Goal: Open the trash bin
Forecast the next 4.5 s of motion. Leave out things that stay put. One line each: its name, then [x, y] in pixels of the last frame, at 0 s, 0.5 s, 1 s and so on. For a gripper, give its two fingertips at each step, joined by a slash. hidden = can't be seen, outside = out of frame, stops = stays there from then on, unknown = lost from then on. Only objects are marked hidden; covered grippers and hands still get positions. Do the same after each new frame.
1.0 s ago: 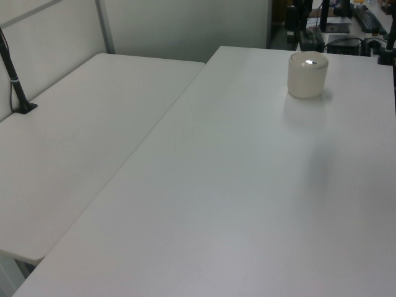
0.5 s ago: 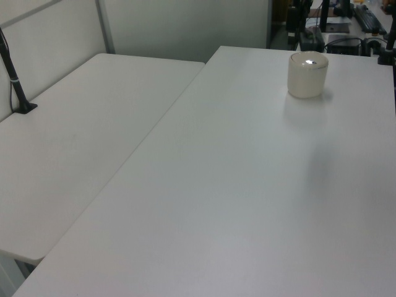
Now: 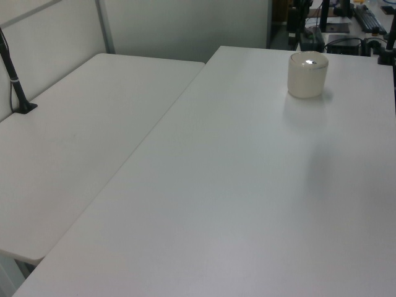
cream trash bin lid: [309, 59] [309, 59] [309, 59] [309, 59] [309, 59] [308, 57] [307, 44] stops
gripper: [299, 33]/[292, 45] [296, 42]/[295, 45] [304, 36]/[304, 36] [312, 42]/[311, 42] [312, 55]/[312, 55] [313, 62]/[313, 63] [304, 53]/[304, 53] [287, 50]/[286, 50] [287, 49]/[287, 50] [289, 46]/[287, 52]

